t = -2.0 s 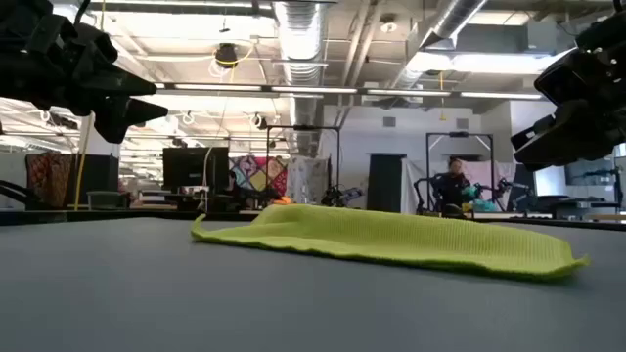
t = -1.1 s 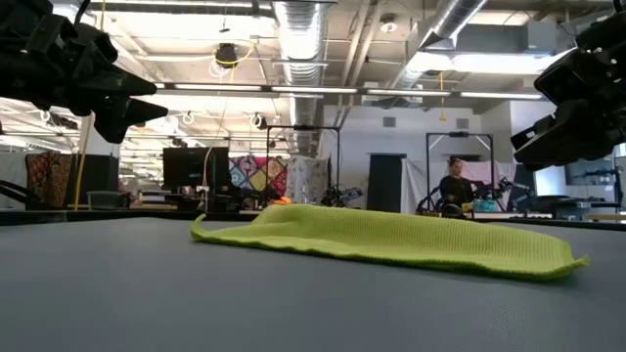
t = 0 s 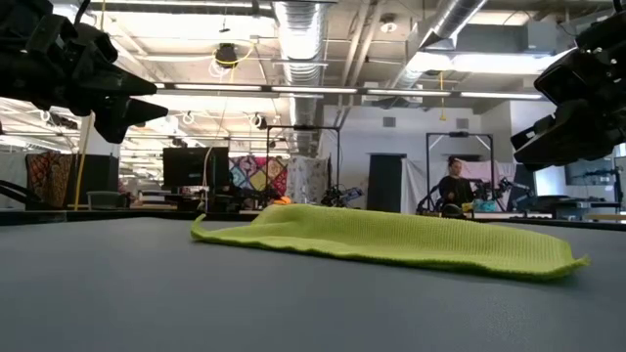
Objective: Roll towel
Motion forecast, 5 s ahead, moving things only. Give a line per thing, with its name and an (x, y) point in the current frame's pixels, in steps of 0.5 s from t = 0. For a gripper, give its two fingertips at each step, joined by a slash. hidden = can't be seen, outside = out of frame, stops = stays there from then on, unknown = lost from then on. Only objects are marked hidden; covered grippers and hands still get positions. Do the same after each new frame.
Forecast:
lime green towel: (391, 239) (391, 239) (391, 239) (391, 239) (391, 239) (391, 239) (391, 239) (393, 239) (387, 225) (380, 207) (371, 186)
left gripper: (158, 88)/(168, 111) (167, 87)/(167, 122) (176, 44)/(181, 86) (208, 115)/(214, 124) (202, 170)/(220, 164) (171, 215)/(210, 205) (165, 225)/(210, 214) (179, 238)/(213, 227) (181, 208)/(205, 200) (180, 167)/(193, 162) (198, 136)/(205, 133)
right gripper: (515, 155)/(528, 170) (514, 154)/(518, 160) (485, 86)/(488, 91) outside outside (507, 111)/(543, 111) (540, 201)/(583, 200) (548, 260)/(594, 274) (541, 213)/(574, 226) (533, 144)/(548, 148) (520, 105)/(529, 106)

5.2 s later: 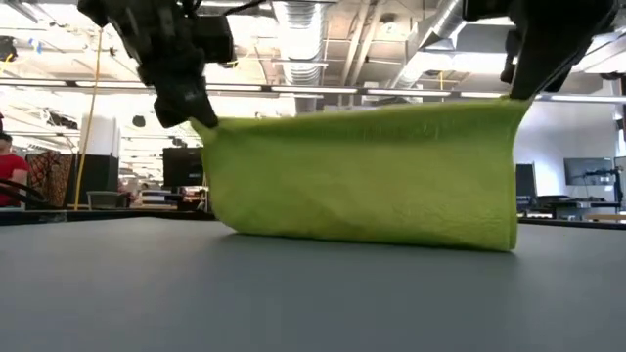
lime green towel: (368, 176) (381, 223) (378, 218) (370, 220) (364, 225) (364, 228) stops
left gripper: (210, 126)/(216, 123) (259, 187)/(265, 184) (268, 195)/(273, 193) (269, 198)/(274, 196) (264, 199)/(270, 196) (243, 209)/(252, 203) (226, 218)/(238, 209) (224, 220)/(238, 207) (225, 220)/(241, 208) (229, 221)/(246, 213) (235, 220)/(246, 216)
right gripper: (515, 98)/(523, 99) (498, 178)/(506, 179) (499, 185)/(506, 186) (481, 193)/(488, 194) (492, 198)/(504, 199) (495, 193)/(508, 203) (495, 190)/(511, 207) (488, 193)/(510, 212) (485, 205)/(509, 222) (478, 210)/(501, 223) (471, 211)/(486, 218)

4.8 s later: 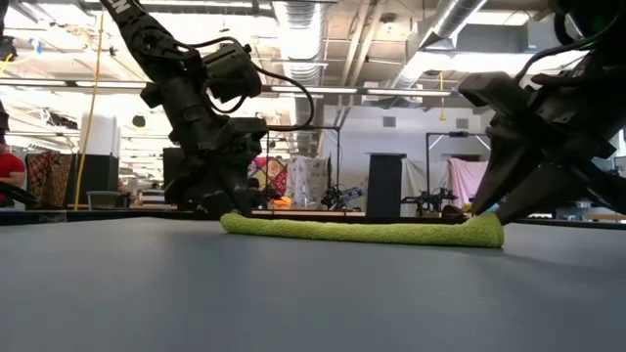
lime green towel: (364, 231) (365, 229) (371, 221) (361, 225) (340, 236) (340, 236) (347, 237) (361, 241) (368, 241) (379, 241) (405, 242)
left gripper: (231, 221)/(248, 215) (239, 215)/(245, 212) (236, 200)/(243, 196) (218, 207)/(225, 205) (198, 219)/(205, 216) (218, 203)/(228, 202) (237, 199)/(247, 200) (228, 218)/(237, 216) (286, 190)/(293, 187) (317, 215)/(324, 212) (392, 188)/(399, 186)
right gripper: (473, 213)/(497, 223) (474, 207)/(481, 211) (496, 198)/(504, 204) (510, 199)/(517, 205) (520, 199)/(529, 208) (452, 187)/(462, 198) (461, 214)/(469, 218) (498, 227)/(508, 232) (505, 200)/(512, 205) (529, 198)/(536, 203) (534, 145)/(541, 151)

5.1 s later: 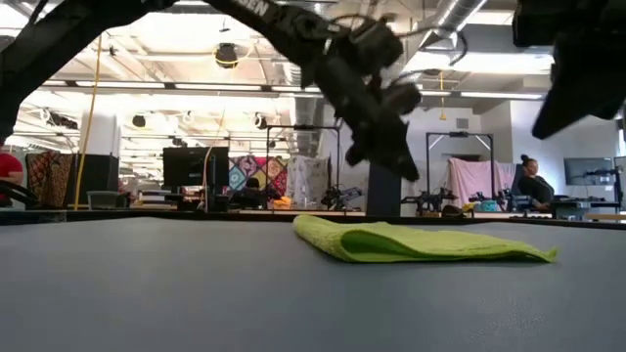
lime green towel: (411, 242) (411, 242) (411, 242) (411, 242) (411, 242) (403, 242) (388, 241) (374, 241) stops
left gripper: (410, 180)/(417, 178) (362, 150)/(368, 145) (316, 199)/(323, 194) (327, 195)/(333, 191) (314, 219)/(322, 213) (289, 211)/(298, 205) (261, 172)/(269, 166) (233, 133)/(240, 127) (261, 188)/(270, 179) (277, 177)/(296, 182) (275, 215)/(297, 214)
right gripper: (534, 132)/(541, 138) (492, 132)/(499, 139) (488, 192)/(496, 198) (492, 231)/(502, 238) (484, 237)/(494, 243) (472, 204)/(482, 212) (457, 149)/(466, 161) (442, 95)/(451, 110) (482, 156)/(514, 155) (479, 224)/(538, 233) (465, 230)/(511, 240)

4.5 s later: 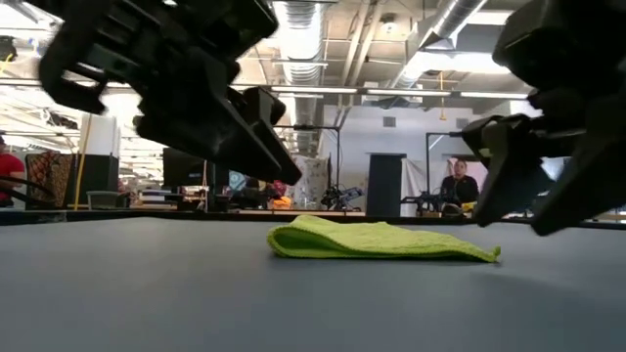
lime green towel: (374, 241) (375, 241) (375, 240) (374, 240) (371, 240) (369, 240) (370, 240) (379, 242) (378, 236) (378, 230) (377, 227)
left gripper: (277, 177)/(296, 182) (275, 215)/(297, 214) (274, 246)/(298, 240) (277, 250)/(294, 243) (280, 251)/(292, 244) (283, 252)/(291, 244) (283, 246)/(291, 239) (278, 245)/(289, 237) (292, 240)/(301, 233) (306, 234)/(313, 229) (311, 233)/(317, 229)
right gripper: (479, 224)/(538, 233) (465, 230)/(511, 240) (453, 238)/(490, 248) (453, 247)/(491, 261) (456, 247)/(480, 259) (459, 246)/(468, 256) (466, 242)/(477, 253) (479, 238)/(488, 245) (457, 214)/(467, 222) (436, 190)/(445, 198) (421, 176)/(430, 184)

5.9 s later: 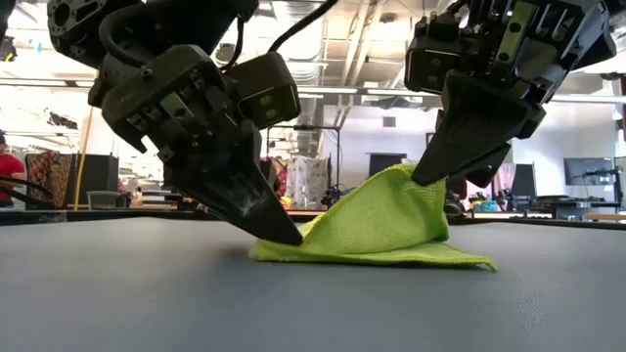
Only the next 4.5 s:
lime green towel: (377, 227) (373, 228) (370, 229) (362, 231) (354, 237) (344, 236) (331, 236) (319, 241) (315, 244) (313, 246)
left gripper: (295, 245)/(301, 240) (300, 220)/(306, 214) (304, 194)/(311, 188) (295, 197)/(301, 191) (292, 200)/(298, 194) (274, 198)/(281, 193) (246, 204)/(256, 198) (221, 211)/(234, 200) (193, 222)/(212, 217) (246, 163)/(256, 156)
right gripper: (413, 177)/(422, 185) (421, 203)/(431, 211) (430, 229)/(440, 237) (427, 236)/(438, 245) (412, 249)/(424, 258) (406, 254)/(419, 261) stops

